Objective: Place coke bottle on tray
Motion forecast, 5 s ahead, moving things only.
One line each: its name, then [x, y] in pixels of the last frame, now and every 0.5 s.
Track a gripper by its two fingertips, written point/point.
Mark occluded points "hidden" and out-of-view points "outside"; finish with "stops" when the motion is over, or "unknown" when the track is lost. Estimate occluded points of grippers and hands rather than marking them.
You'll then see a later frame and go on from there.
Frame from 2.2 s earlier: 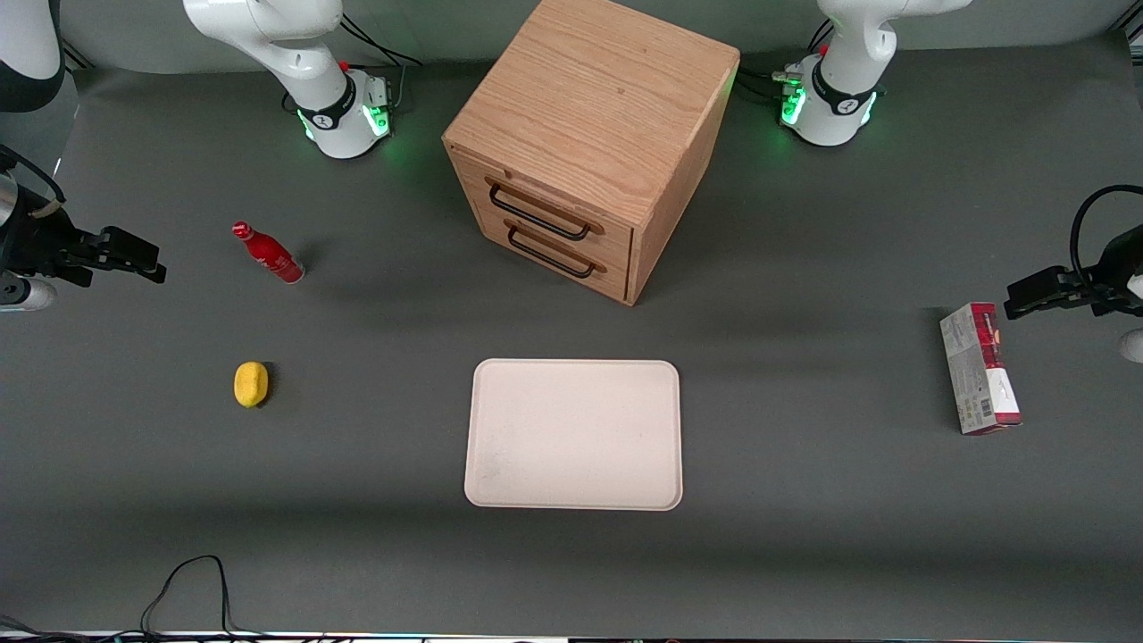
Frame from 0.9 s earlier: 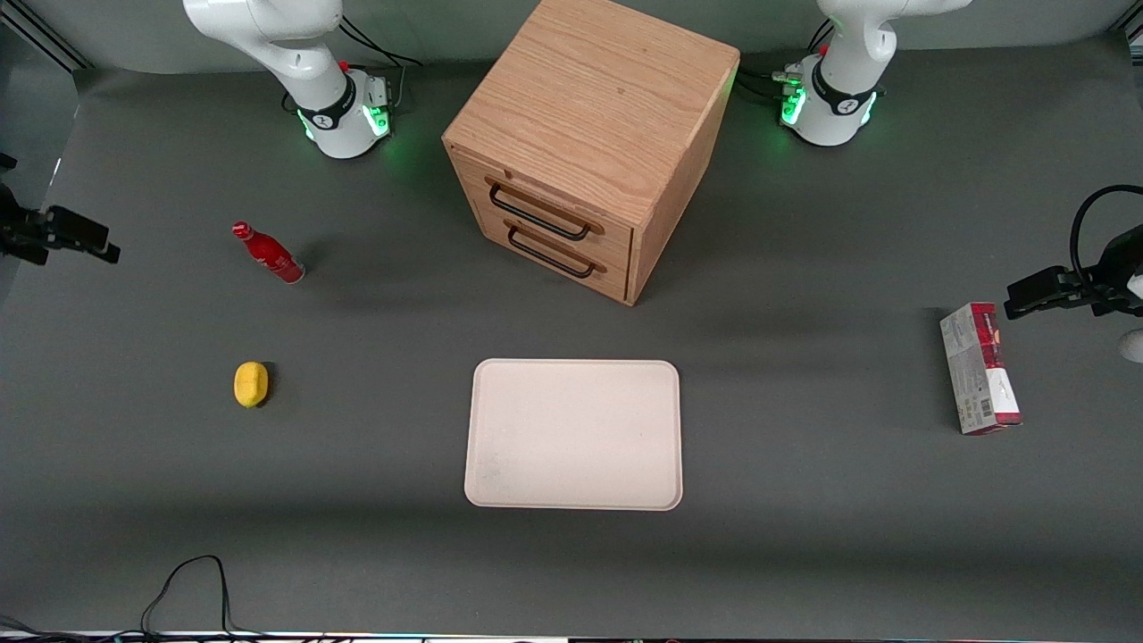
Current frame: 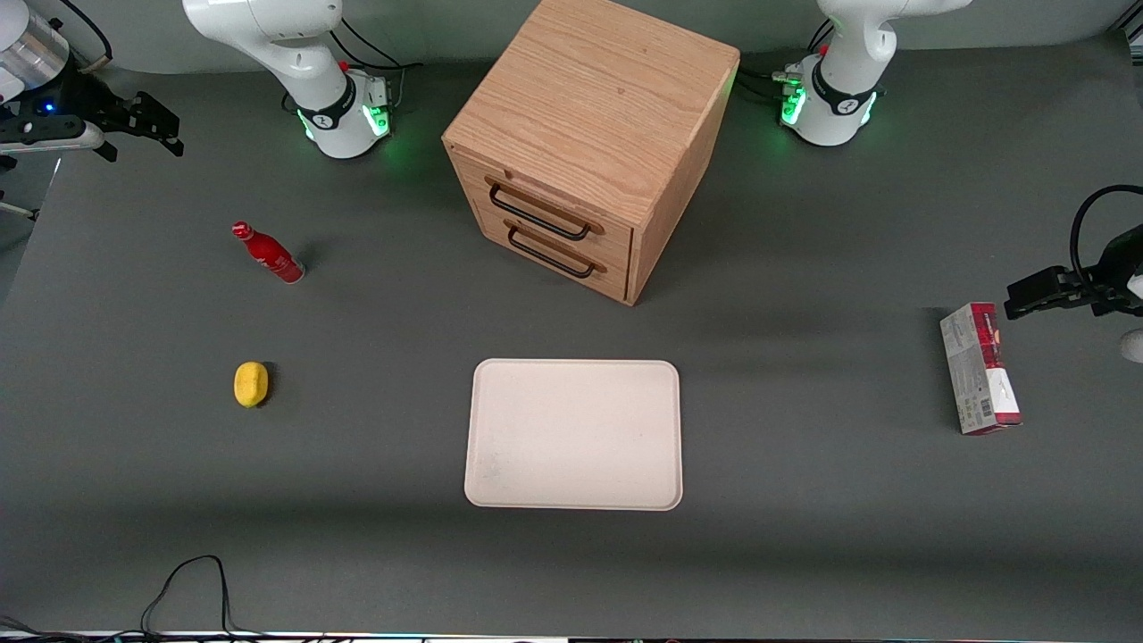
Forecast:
red coke bottle: [270, 254] [270, 254] [270, 254] [270, 254] [270, 254] [270, 254] [270, 254] [239, 244] [178, 224] [213, 273] [254, 325]
gripper: [119, 158]/[179, 153] [144, 182]/[200, 177] [187, 220]/[237, 215] [218, 239]/[264, 235] [222, 239]/[267, 236] [225, 241]/[270, 237] [244, 243]/[262, 241] [233, 239]/[249, 238] [141, 208]/[162, 206] [80, 182]/[105, 179] [174, 300]/[199, 293]

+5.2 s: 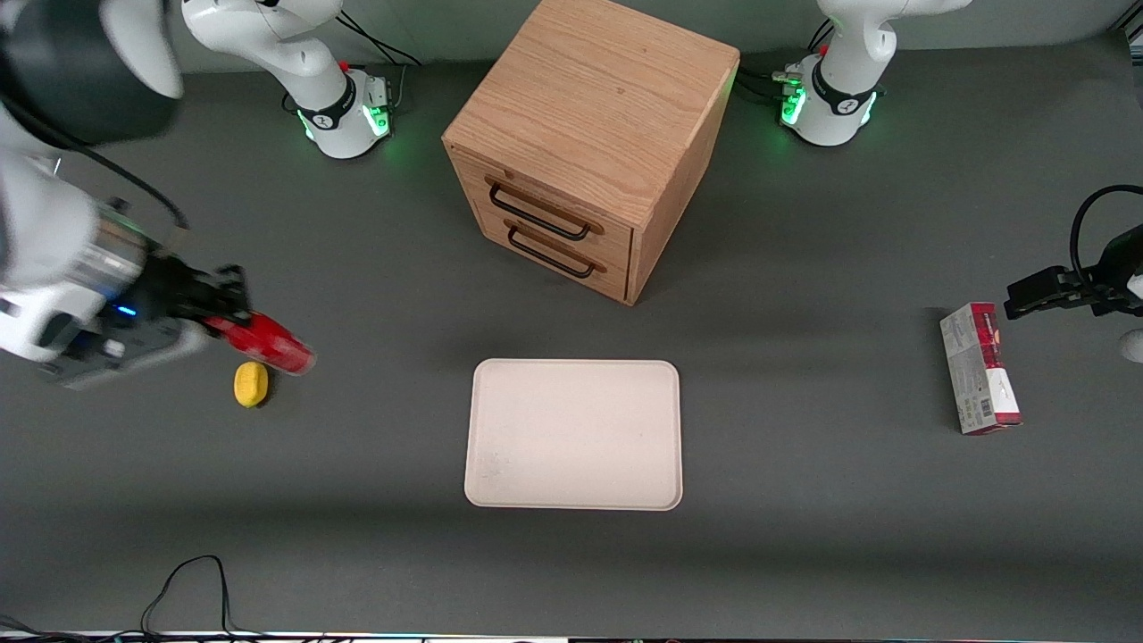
red coke bottle: [266, 341] [348, 376] [429, 411] [497, 440] [497, 444] stops
gripper: [225, 330]/[251, 322] [375, 367]/[399, 355] [453, 384]/[475, 372] [480, 433]/[499, 422] [485, 443]/[503, 433] [466, 455]/[511, 429] [413, 404]/[474, 372] [300, 338]/[374, 312] [108, 323]/[178, 317] [89, 300]/[154, 297] [88, 298]/[153, 297]

